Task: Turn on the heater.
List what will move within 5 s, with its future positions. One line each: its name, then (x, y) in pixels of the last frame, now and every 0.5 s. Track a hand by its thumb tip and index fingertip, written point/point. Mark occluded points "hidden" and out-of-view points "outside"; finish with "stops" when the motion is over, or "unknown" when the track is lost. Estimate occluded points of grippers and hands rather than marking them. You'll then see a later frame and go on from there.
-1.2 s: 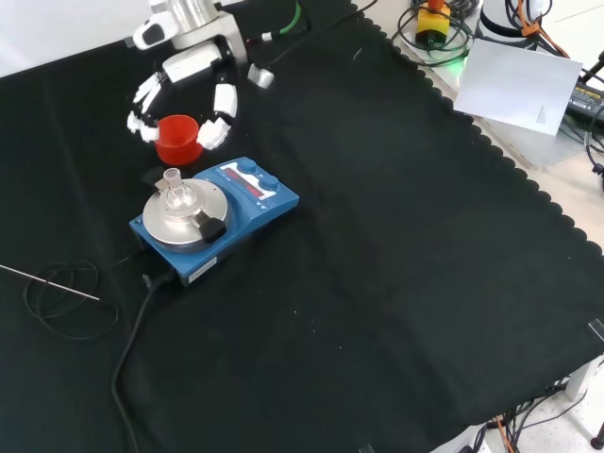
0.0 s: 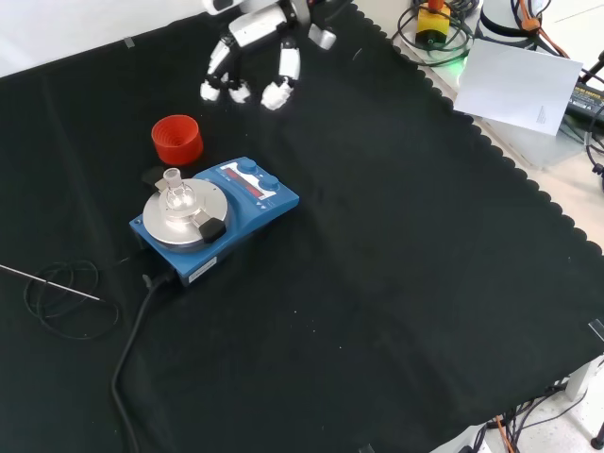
white and black robot hand: (271, 101)/(209, 93) (290, 102)/(229, 100) (294, 101)/(238, 109) (289, 101)/(239, 121) (293, 108)/(244, 133) (300, 115)/(253, 146) (305, 119)/(259, 153) (308, 123)/(264, 160) (312, 128)/(270, 167) (312, 131)/(270, 171) (311, 134)/(270, 175)

